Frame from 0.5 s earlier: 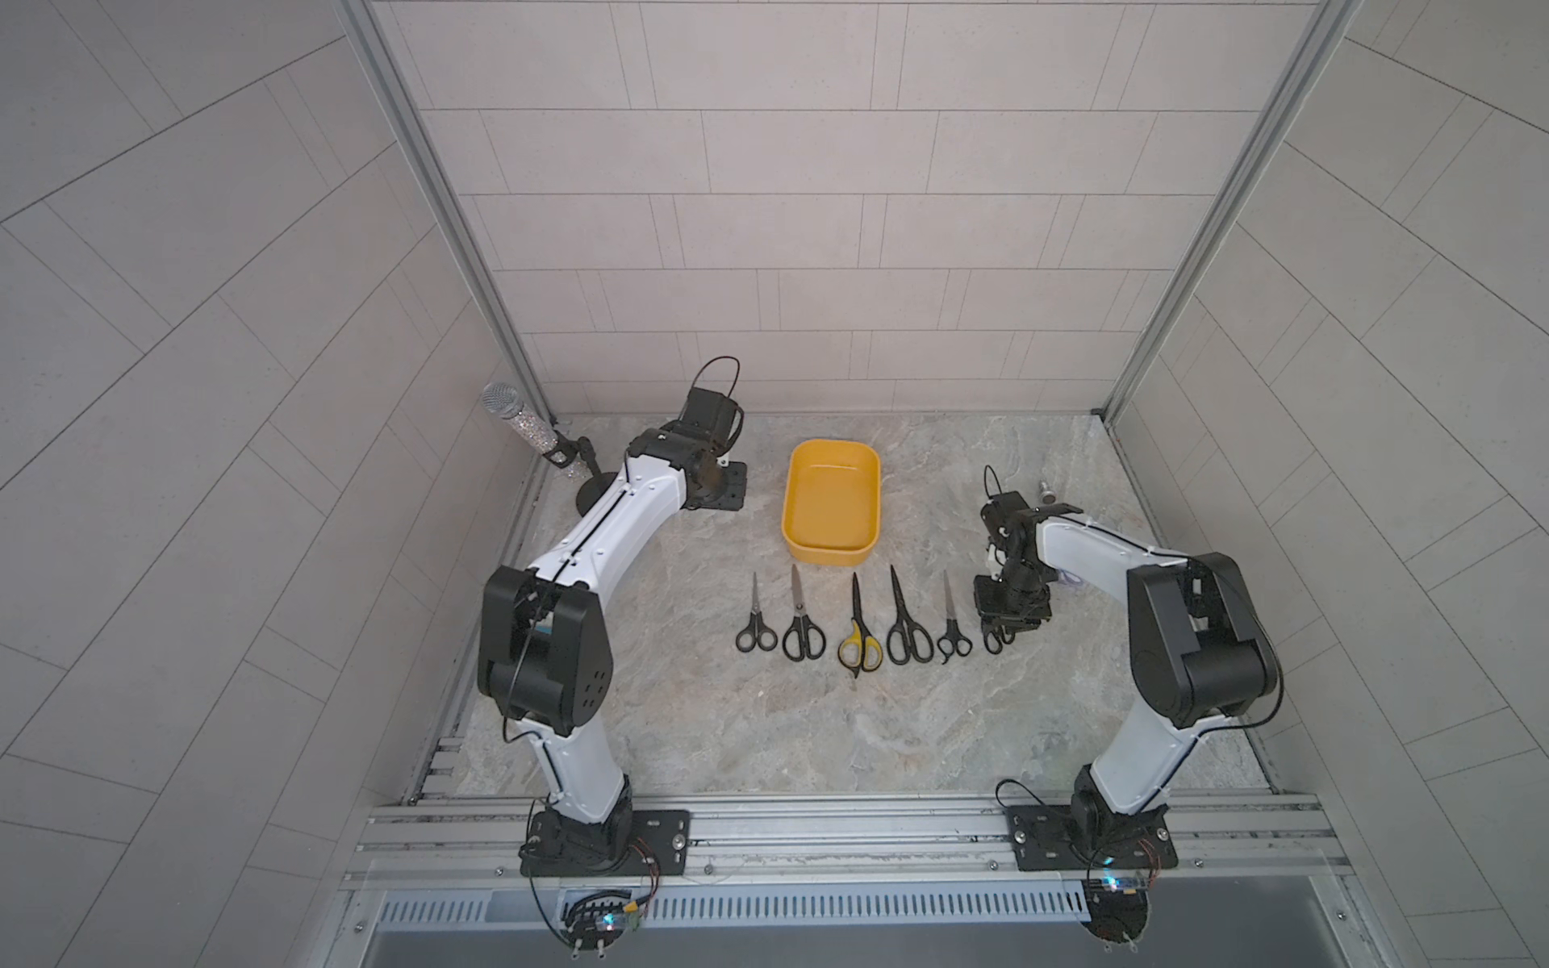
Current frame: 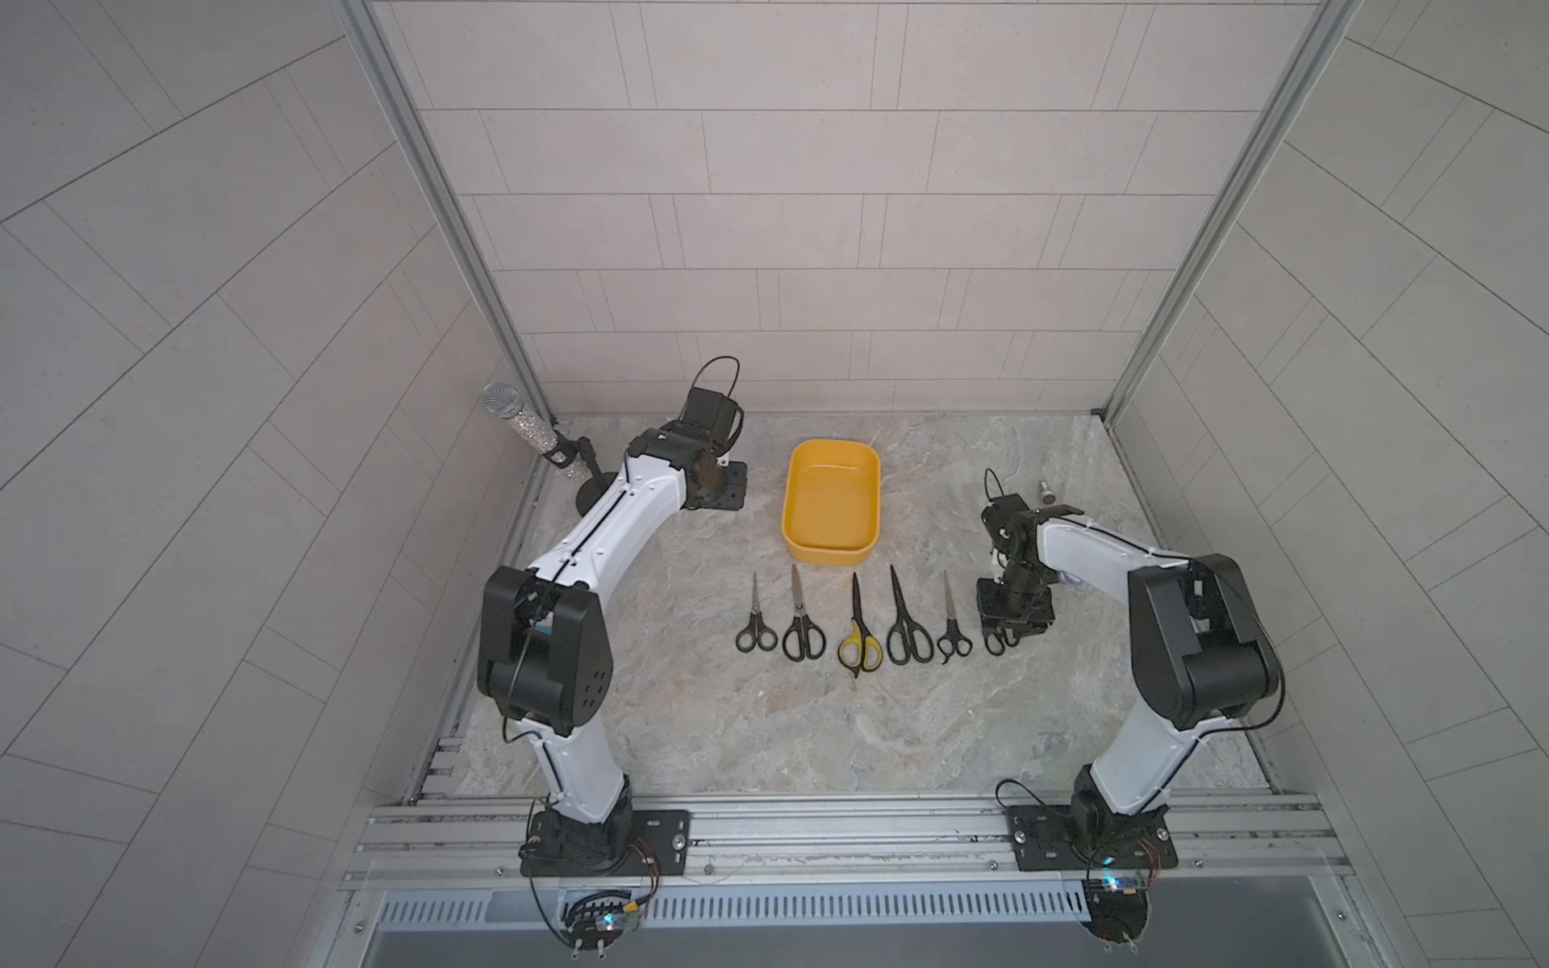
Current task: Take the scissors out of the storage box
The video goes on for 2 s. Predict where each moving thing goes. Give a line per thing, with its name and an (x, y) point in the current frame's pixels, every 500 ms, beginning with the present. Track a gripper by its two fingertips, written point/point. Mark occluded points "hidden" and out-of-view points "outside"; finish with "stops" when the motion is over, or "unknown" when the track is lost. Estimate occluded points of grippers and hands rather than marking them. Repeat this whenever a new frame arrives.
right gripper: (992, 624)/(1004, 622) (987, 624)/(1012, 620) (1002, 607)/(1026, 605) (1002, 513)/(1024, 513) (990, 496)/(1012, 494)

